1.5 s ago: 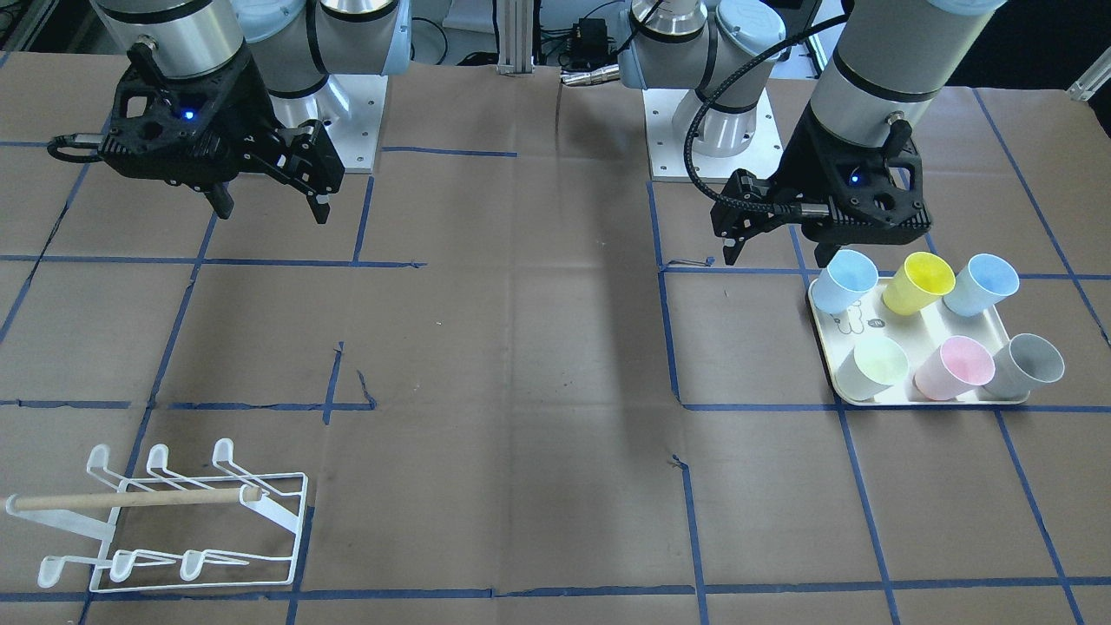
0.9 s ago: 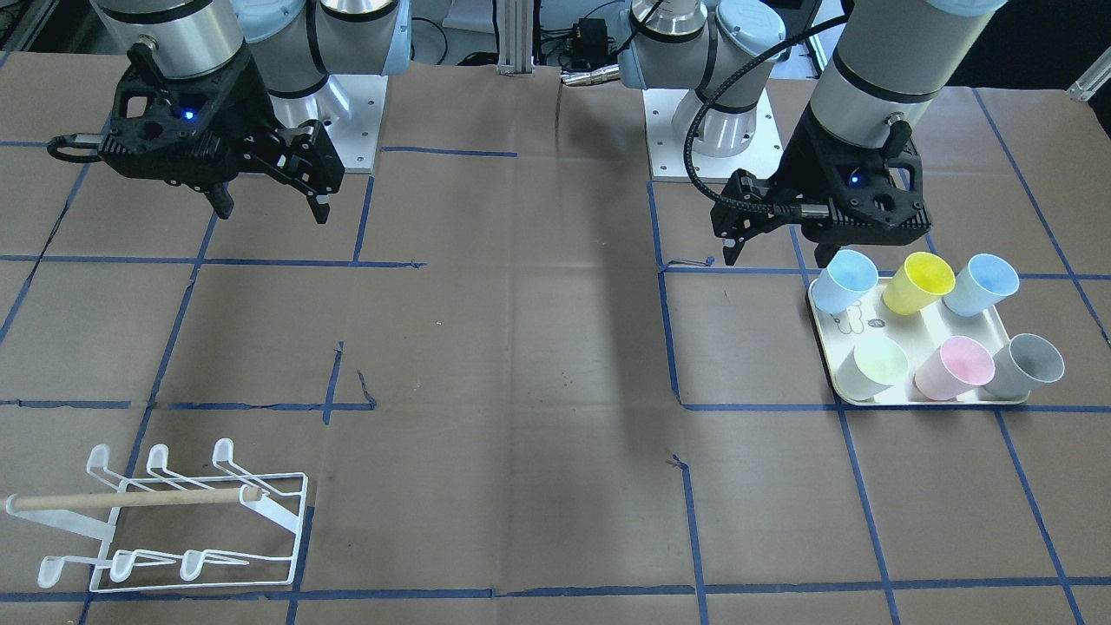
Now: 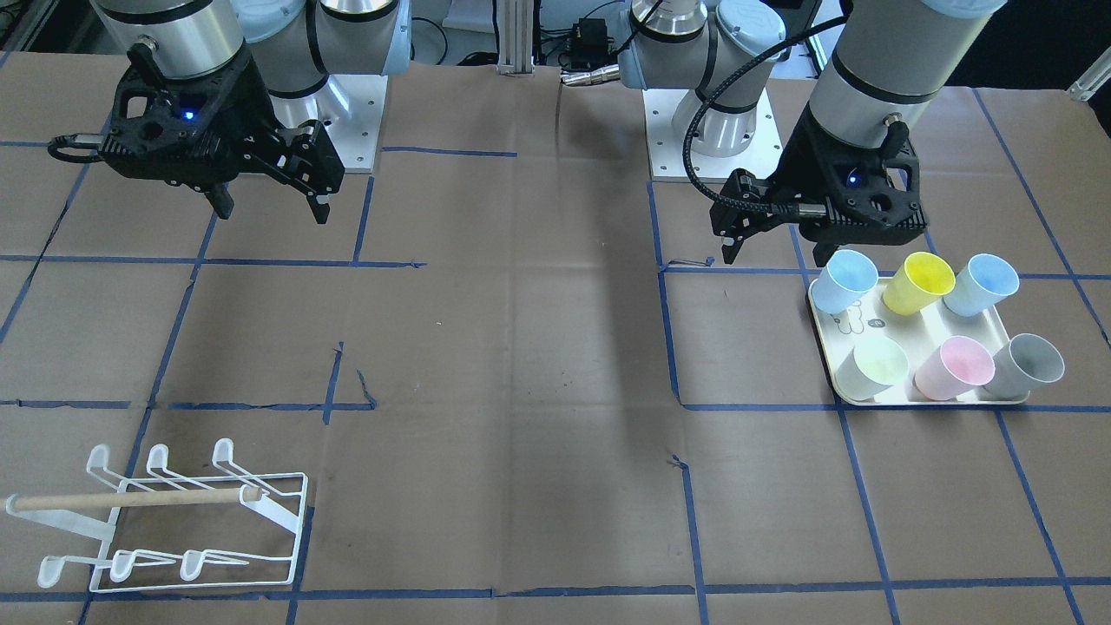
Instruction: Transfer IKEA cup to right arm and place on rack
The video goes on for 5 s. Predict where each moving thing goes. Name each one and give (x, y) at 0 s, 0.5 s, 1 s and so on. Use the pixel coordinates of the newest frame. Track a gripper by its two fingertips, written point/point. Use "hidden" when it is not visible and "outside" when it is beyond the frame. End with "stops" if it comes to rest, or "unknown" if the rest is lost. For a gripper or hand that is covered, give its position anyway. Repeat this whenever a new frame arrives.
white cup: (870, 366) (870, 366) (870, 366) (870, 366) (870, 366) (870, 366) (872, 362) (874, 357) (877, 353) (916, 350) (903, 362)
robot's left gripper: (813, 261)/(731, 258) (828, 274)/(750, 272) (906, 297)/(833, 294) (930, 318)/(862, 315) (900, 344)/(838, 342) (886, 359)/(826, 357) (874, 362)/(827, 360) (857, 360)/(841, 359) (862, 334)/(860, 334) (902, 318)/(900, 318) (880, 347)/(878, 346)
robot's right gripper: (322, 217)/(235, 213) (322, 217)/(235, 213) (322, 217)/(235, 213) (322, 218)/(235, 214) (328, 246)/(241, 243) (375, 295)/(291, 304) (407, 305)/(337, 314) (450, 280)/(393, 307) (434, 233)/(410, 275) (449, 195)/(438, 246) (434, 188)/(436, 240)

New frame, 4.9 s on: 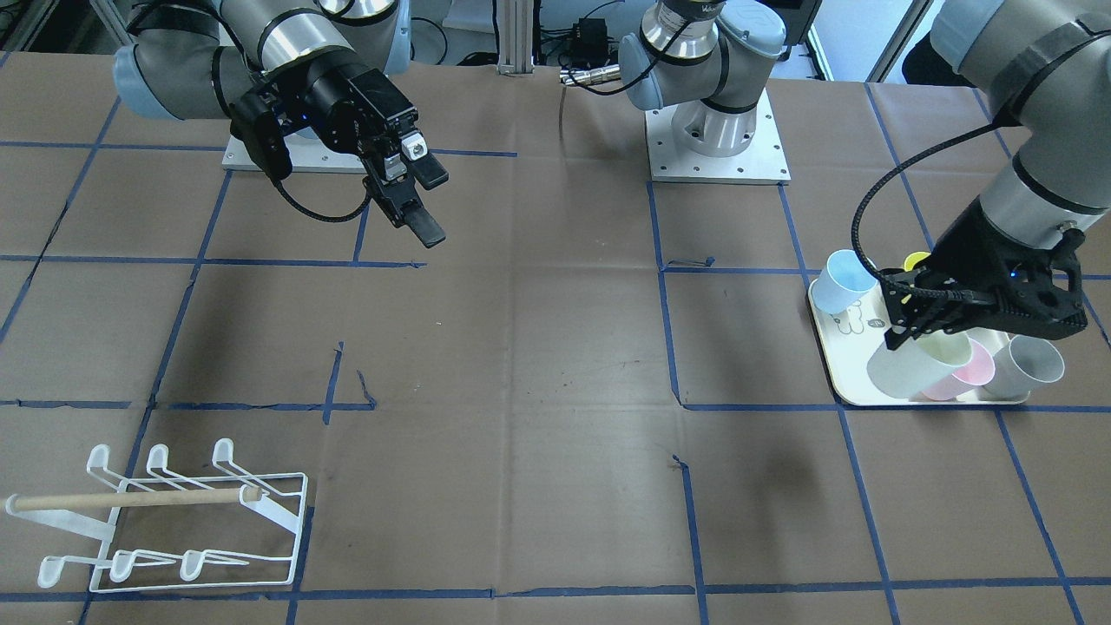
white cup: (918, 363) (822, 355) (726, 347) (631, 338) (599, 318) (566, 299) (535, 280) stops
robot's left gripper: (895, 341)/(893, 341) (792, 351)/(790, 350) (720, 331)/(718, 329) (624, 303)/(622, 301) (554, 268)/(553, 266) (530, 249)/(529, 247) stops
robot's right gripper: (438, 185)/(438, 238) (409, 191)/(417, 244) (396, 192)/(409, 244) (392, 229)/(414, 261) (409, 231)/(432, 258) (435, 255)/(456, 272) (448, 272)/(468, 279) (481, 282)/(497, 285) (501, 290)/(513, 292) (524, 299)/(531, 300) (532, 302)/(537, 303)

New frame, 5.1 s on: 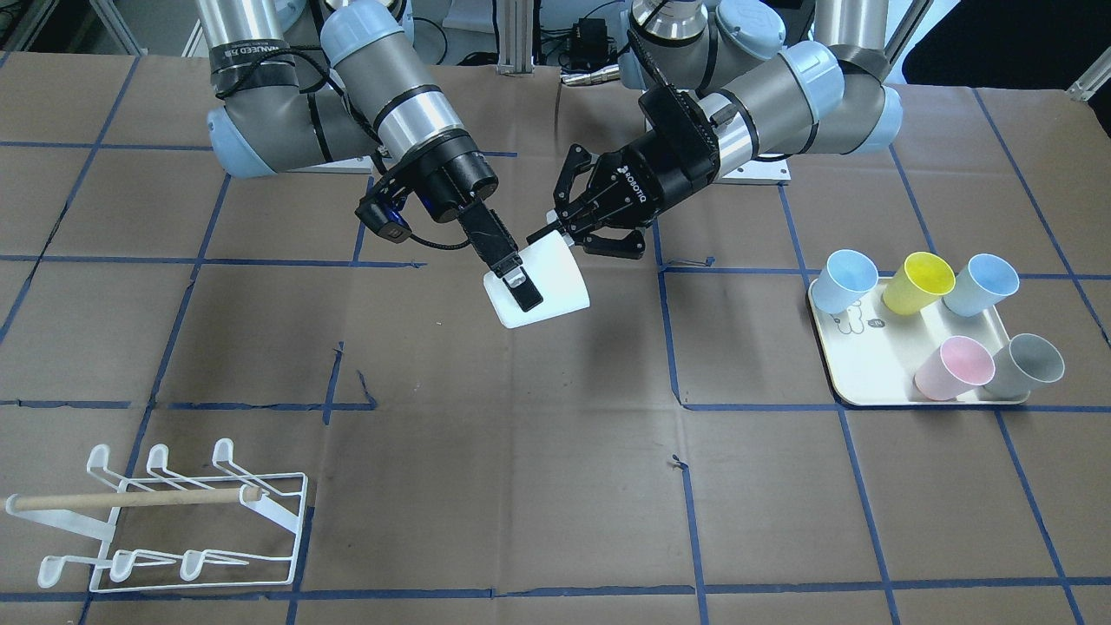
white cup: (536, 283) (538, 282) (539, 280) (495, 301) (422, 337) (349, 372) (244, 411) (183, 479) (140, 558) (147, 582) (181, 577)
robot's left gripper: (530, 248)/(529, 246) (533, 250)/(526, 239) (560, 269)/(524, 211) (651, 301)/(591, 234) (747, 356)/(672, 311) (816, 384)/(735, 366) (825, 308)/(743, 303) (820, 211)/(741, 208) (861, 187)/(786, 185) (911, 188)/(844, 185) (891, 231)/(831, 230)
robot's right gripper: (533, 303)/(537, 304) (535, 302)/(539, 303) (537, 301)/(541, 302) (533, 312)/(536, 314) (472, 343)/(469, 354) (372, 382)/(352, 398) (245, 433)/(196, 443) (172, 535)/(102, 540) (143, 615)/(67, 618) (174, 609)/(104, 611) (195, 597)/(126, 599)

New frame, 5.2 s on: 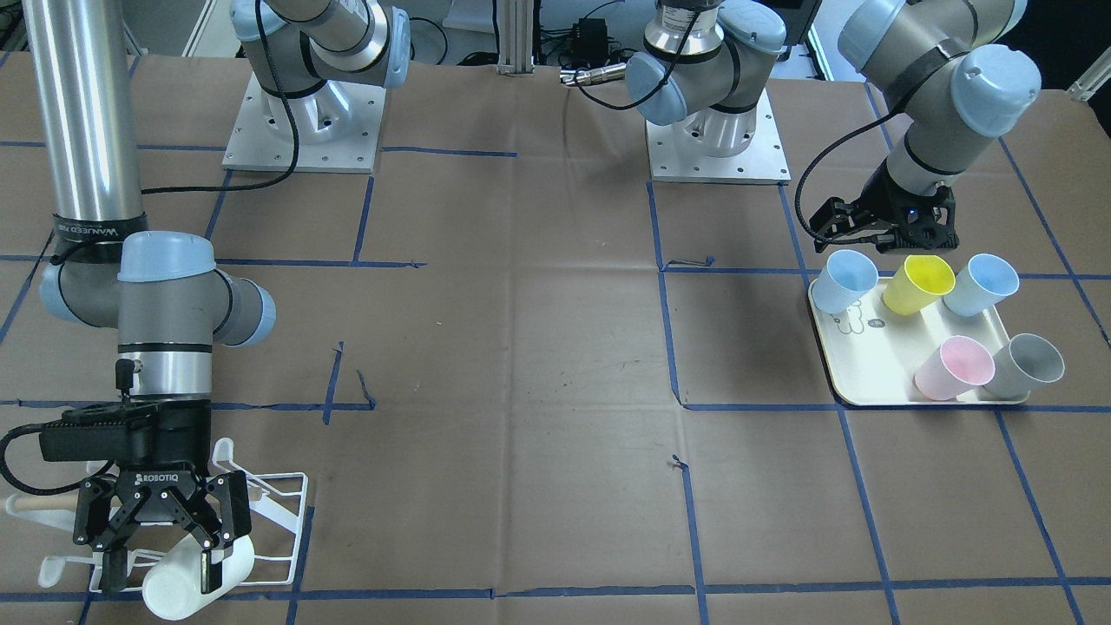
light blue cup: (845, 281) (845, 281) (846, 281) (854, 291) (874, 323) (894, 354) (868, 378) (747, 386) (626, 395) (554, 379) (530, 360)
robot's left gripper: (877, 249)/(819, 248) (858, 268)/(805, 267) (847, 271)/(810, 270) (835, 272)/(833, 272) (890, 262)/(888, 262) (936, 283)/(935, 282) (840, 357)/(838, 356) (708, 363)/(706, 361) (598, 354)/(596, 353) (532, 334)/(531, 332) (520, 319)/(519, 317)
robot's right gripper: (203, 592)/(123, 594) (199, 589)/(107, 592) (187, 550)/(81, 560) (277, 444)/(196, 466) (349, 351)/(310, 383) (385, 299)/(393, 333) (375, 278)/(404, 313) (368, 281)/(409, 311) (366, 289)/(410, 315) (377, 303)/(417, 323) (409, 314)/(433, 330)

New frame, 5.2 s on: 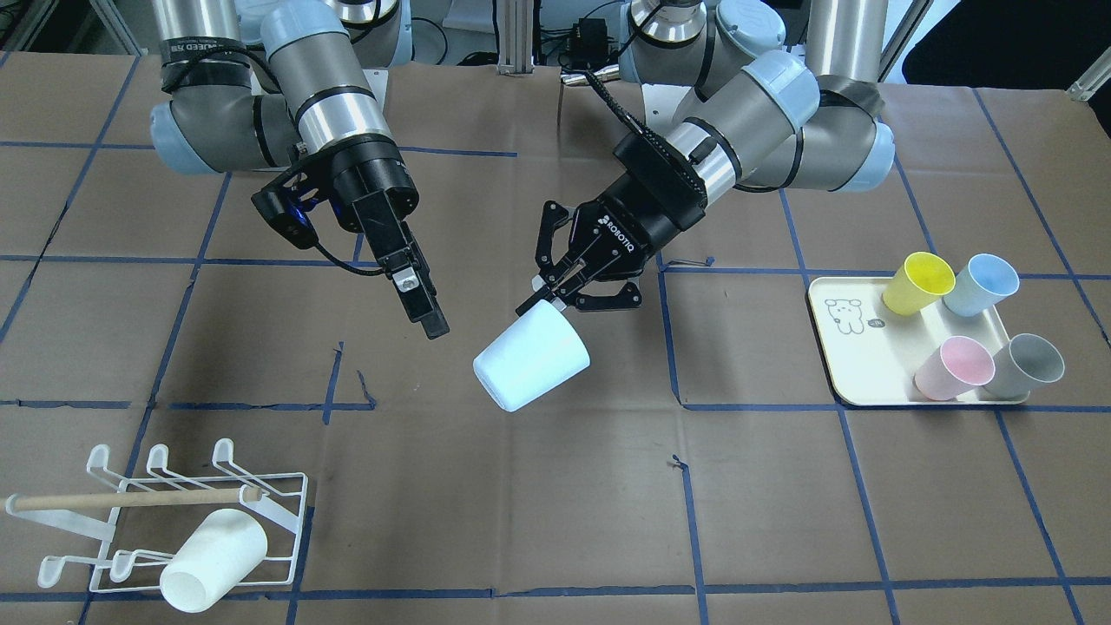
light blue cup: (531, 358) (532, 358) (533, 359) (533, 359) (534, 359) (534, 359) (514, 369) (482, 384) (450, 399) (322, 445) (189, 486)
robot's left gripper: (521, 319)/(520, 317) (521, 320)/(520, 319) (522, 321)/(520, 319) (522, 322)/(521, 320) (522, 321)/(521, 320) (525, 324)/(524, 322) (565, 354)/(522, 313) (622, 358)/(546, 299) (733, 373)/(649, 330) (829, 389)/(742, 372) (846, 335)/(762, 332)
robot's right gripper: (422, 317)/(439, 333) (456, 349)/(465, 359) (488, 361)/(492, 368) (516, 373)/(517, 379) (524, 380)/(523, 384) (528, 385)/(526, 388) (528, 384)/(527, 387) (520, 388)/(519, 392) (433, 427)/(433, 434) (328, 465)/(308, 477) (179, 507)/(130, 516)

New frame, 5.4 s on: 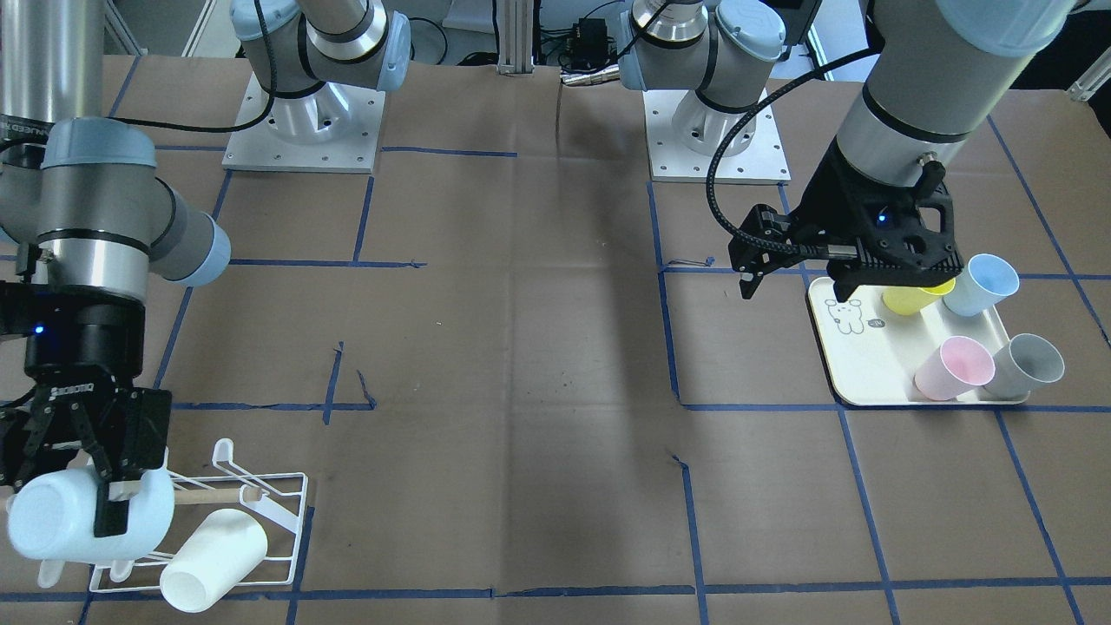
light blue cup: (90, 514) (50, 562) (32, 586) (35, 587) (48, 584) (64, 581) (80, 578) stops
robot's right gripper: (86, 555)/(17, 560) (19, 610)/outside (19, 620)/outside (24, 620)/outside (55, 604)/outside (57, 592)/outside (14, 560)/outside (71, 466)/outside (181, 357)/(99, 356) (233, 255)/(154, 246) (285, 232)/(203, 221)

